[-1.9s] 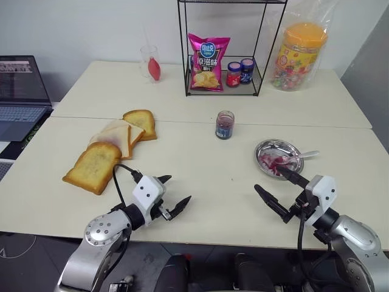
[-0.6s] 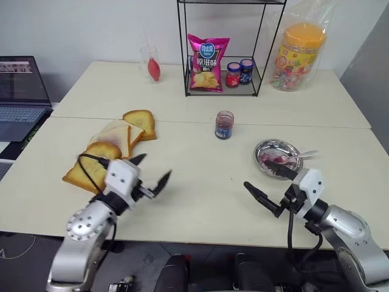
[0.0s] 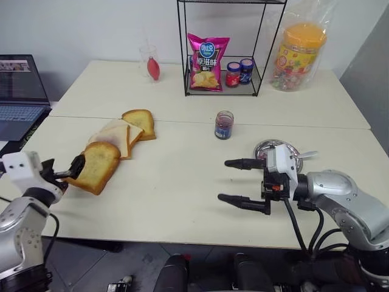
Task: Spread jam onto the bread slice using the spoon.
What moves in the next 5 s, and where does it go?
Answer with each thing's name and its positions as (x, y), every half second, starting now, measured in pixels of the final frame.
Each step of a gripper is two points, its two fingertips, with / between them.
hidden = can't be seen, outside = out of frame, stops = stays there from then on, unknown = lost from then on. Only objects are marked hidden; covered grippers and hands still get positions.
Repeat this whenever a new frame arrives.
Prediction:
toasted bread slice: (94, 167) (94, 167) (94, 167) (101, 163) (137, 154) (185, 163) (195, 176) (195, 179) (194, 179) (193, 180) (188, 181)
left gripper: (54, 159)/(83, 155) (56, 169)/(81, 162) (76, 177)/(92, 169) (83, 176)/(89, 170) (116, 165)/(119, 160) (164, 169)/(167, 164) (175, 183)/(177, 179) (167, 188)/(178, 188) (183, 154)/(199, 174) (213, 138)/(223, 173) (234, 139)/(239, 175)
right gripper: (218, 196)/(224, 163) (215, 205)/(216, 169) (217, 203)/(219, 165) (219, 202)/(221, 165) (223, 200)/(225, 163) (234, 208)/(236, 172) (244, 206)/(248, 172) (246, 206)/(250, 173) (263, 174)/(280, 150) (291, 154)/(310, 143) (308, 153)/(306, 144)

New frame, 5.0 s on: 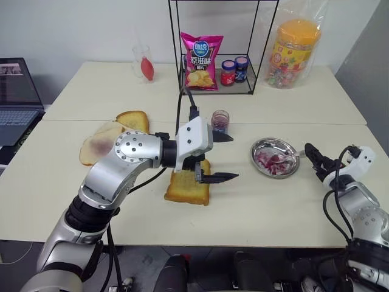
metal spoon: (291, 156) (291, 156) (291, 156) (297, 146) (271, 109) (238, 97) (224, 106) (221, 114) (220, 115) (221, 110) (222, 109)
left gripper: (234, 139)/(239, 175) (235, 139)/(241, 174) (234, 137)/(240, 172) (208, 136)/(217, 166) (186, 124)/(201, 149) (172, 116)/(191, 137) (165, 116)/(185, 136) (165, 118)/(185, 138) (166, 118)/(186, 139) (169, 118)/(189, 139) (169, 116)/(189, 136)
right gripper: (308, 153)/(306, 144) (308, 155)/(300, 135) (306, 153)/(304, 143) (315, 140)/(315, 131) (288, 95)/(288, 84) (249, 82)/(247, 72) (229, 94)/(224, 85) (223, 101)/(218, 93) (223, 105)/(219, 97) (229, 98)/(226, 90) (232, 97)/(229, 88)

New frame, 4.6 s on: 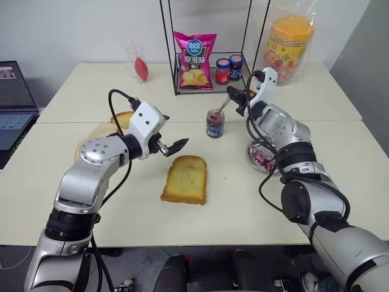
metal spoon: (221, 108) (222, 109) (222, 109) (224, 105) (224, 101) (211, 94) (180, 152) (182, 162) (188, 159) (190, 158) (191, 164)
left gripper: (170, 117)/(189, 139) (169, 115)/(189, 136) (168, 113)/(188, 133) (169, 112)/(189, 132) (168, 112)/(188, 131) (156, 124)/(177, 144) (133, 169)/(153, 190) (137, 177)/(156, 200) (146, 178)/(164, 202) stops
right gripper: (230, 97)/(228, 88) (232, 97)/(230, 88) (234, 98)/(231, 89) (238, 94)/(236, 85) (240, 90)/(238, 82) (226, 80)/(224, 71) (187, 134)/(182, 126) (183, 148)/(176, 141) (187, 146)/(180, 140) (191, 145)/(185, 138) (201, 148)/(196, 139)

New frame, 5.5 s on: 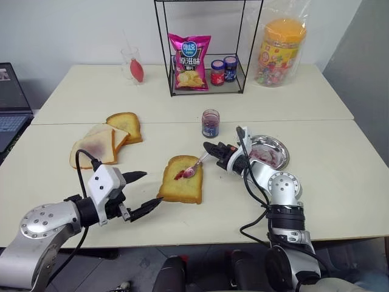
metal spoon: (196, 164) (192, 164) (187, 161) (185, 161) (186, 178) (180, 159) (184, 170) (198, 172) (221, 160) (249, 150) (277, 141)
left gripper: (147, 173)/(163, 197) (149, 173)/(165, 198) (146, 176)/(162, 200) (144, 178)/(160, 201) (145, 177)/(160, 201) (140, 175)/(156, 198) (139, 176)/(156, 198) (141, 175)/(157, 198) (163, 167)/(178, 191) (189, 157)/(204, 182) (216, 147)/(230, 173)
right gripper: (207, 151)/(204, 144) (205, 151)/(201, 143) (199, 146)/(195, 138) (196, 146)/(191, 138) (195, 162)/(190, 154) (191, 142)/(185, 133) (194, 155)/(189, 146) (205, 155)/(201, 147) (232, 145)/(228, 137) (263, 139)/(260, 130) (293, 132)/(292, 123)

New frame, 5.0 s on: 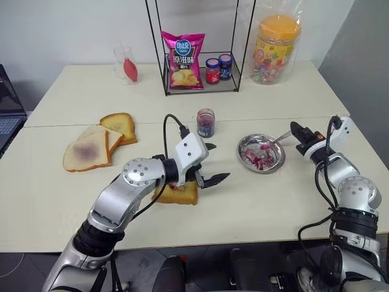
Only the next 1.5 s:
metal spoon: (277, 141) (278, 147) (279, 150) (275, 151)
left gripper: (216, 147)/(230, 173) (221, 144)/(235, 171) (224, 142)/(238, 170) (220, 141)/(235, 168)
right gripper: (293, 132)/(292, 123) (290, 140)/(288, 129) (291, 148)/(286, 132) (301, 145)/(297, 125)

